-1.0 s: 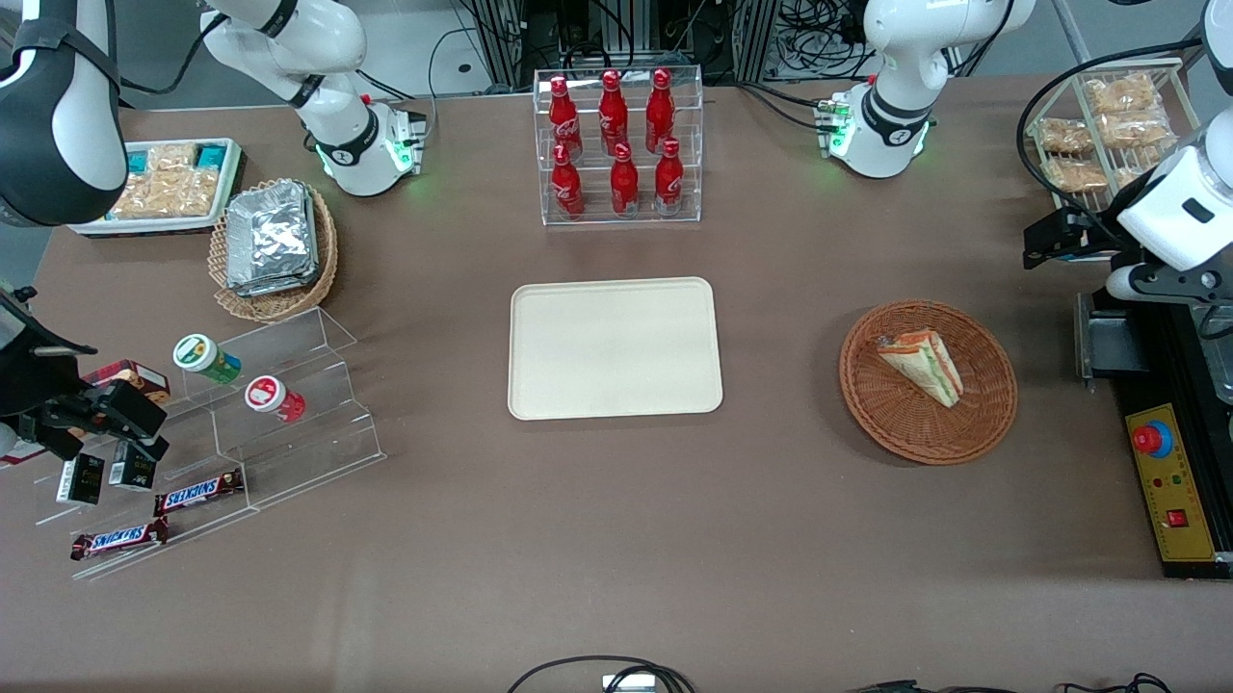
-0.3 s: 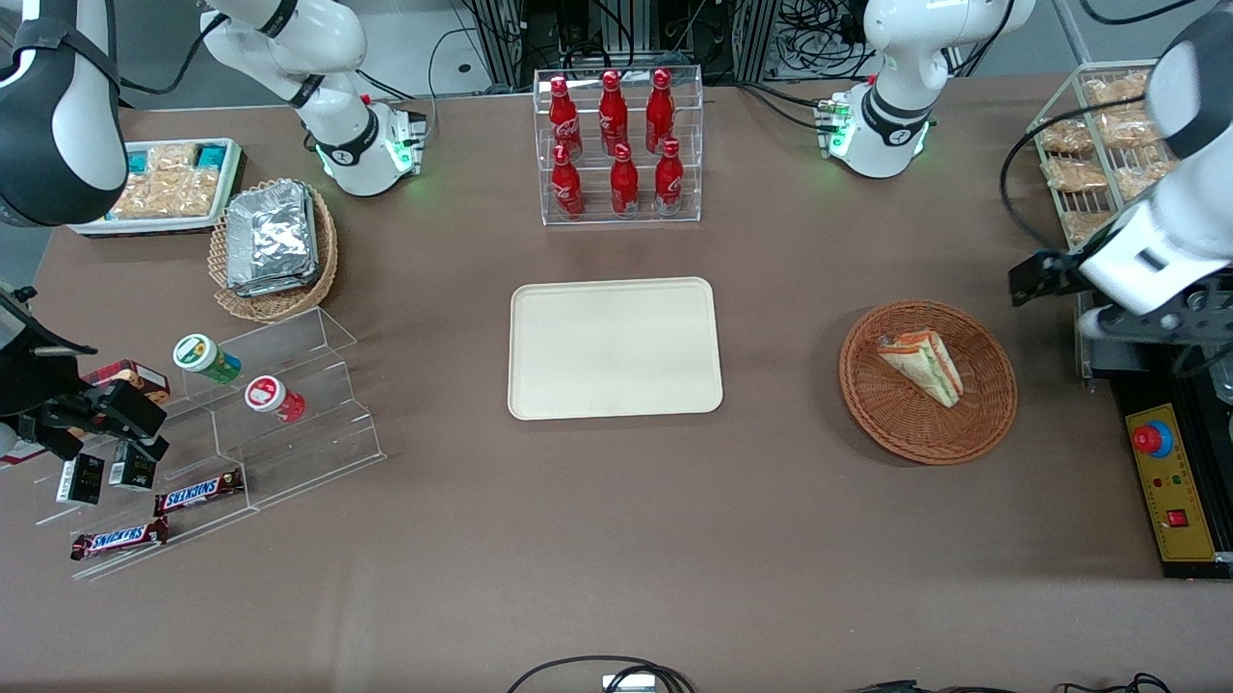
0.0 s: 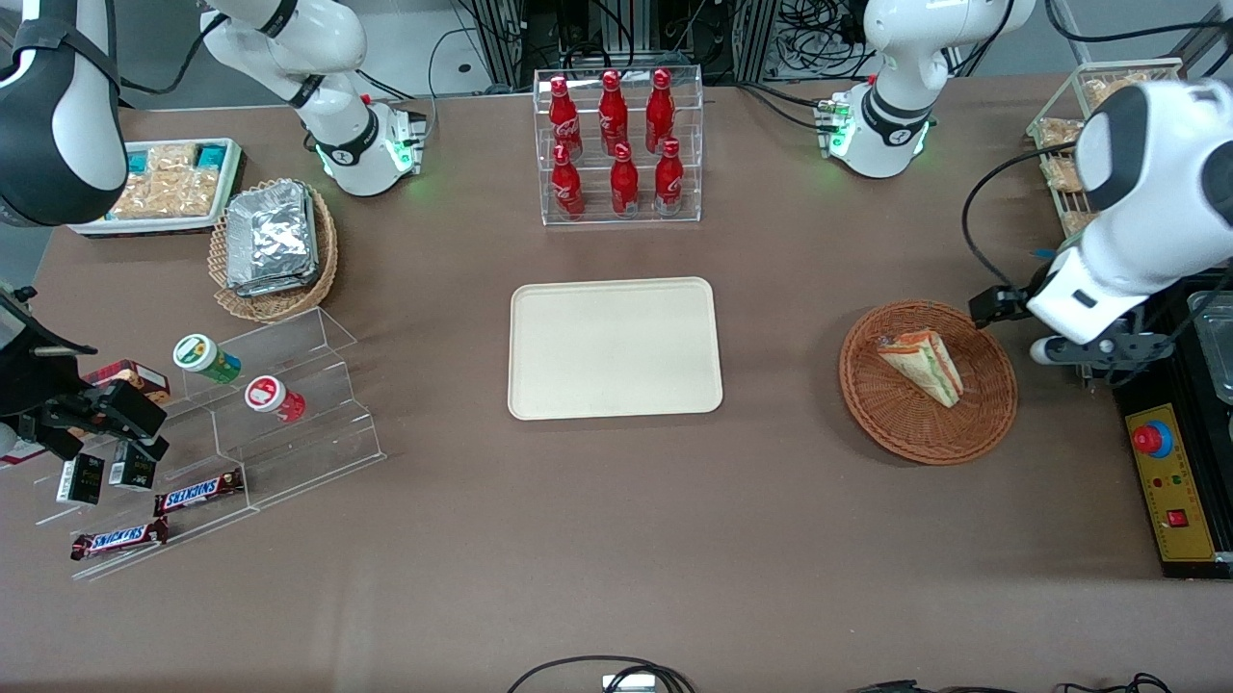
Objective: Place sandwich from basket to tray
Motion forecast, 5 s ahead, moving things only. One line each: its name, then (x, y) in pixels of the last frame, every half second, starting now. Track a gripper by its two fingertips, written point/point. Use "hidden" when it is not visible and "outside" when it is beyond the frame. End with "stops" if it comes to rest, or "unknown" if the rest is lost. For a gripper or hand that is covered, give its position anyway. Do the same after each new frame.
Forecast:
wrapped triangular sandwich: (925, 364) (925, 364) (925, 364) (925, 364) (925, 364) (928, 363) (934, 360) (900, 356) (817, 348) (753, 342) (700, 338)
gripper: (981, 322)/(1050, 319) (947, 342)/(1004, 326) (928, 353)/(974, 328) (916, 363)/(955, 334) (906, 371)/(941, 341) (912, 366)/(928, 352) (939, 350)/(948, 344) (891, 343)/(903, 338) (807, 328)/(819, 326) (732, 320)/(743, 319) (682, 318)/(693, 319)

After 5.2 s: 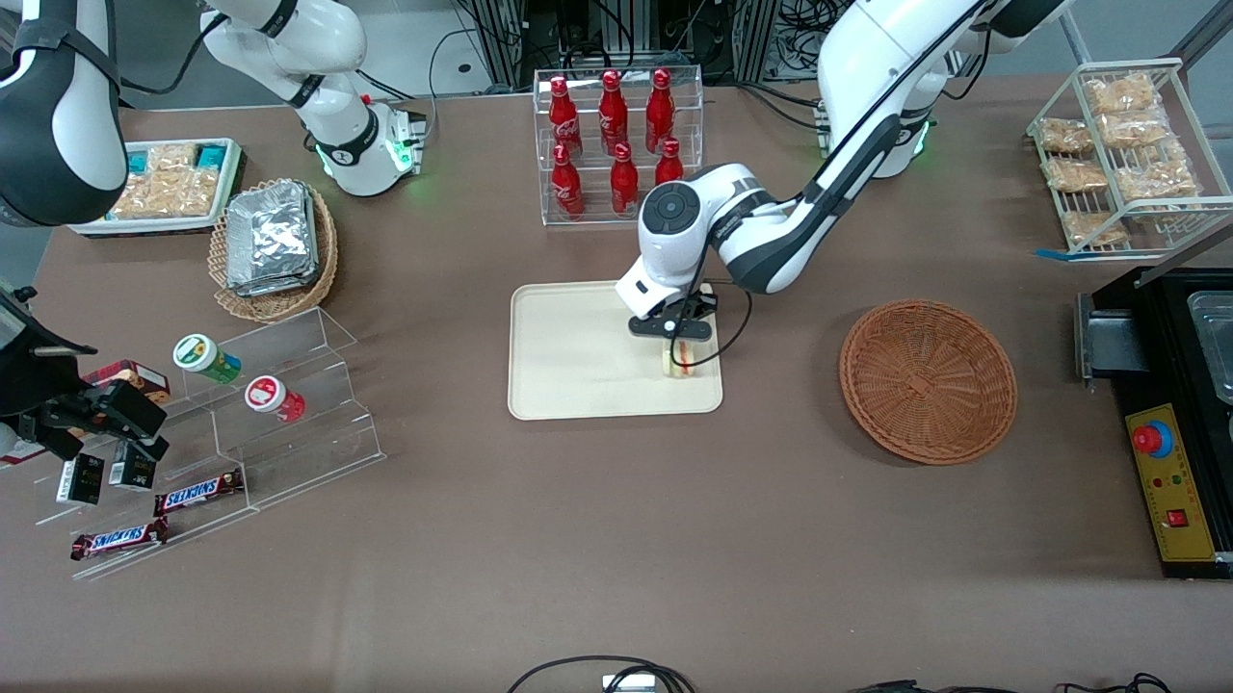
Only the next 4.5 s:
gripper: (672, 320)/(682, 321) (660, 318)/(670, 319) (653, 319)/(676, 320) (641, 335)/(675, 335) (662, 368)/(698, 363) (756, 401)/(806, 379) (813, 398)/(874, 372) (931, 347)/(1002, 330) (1000, 284)/(1079, 274) (1014, 267)/(1095, 270)

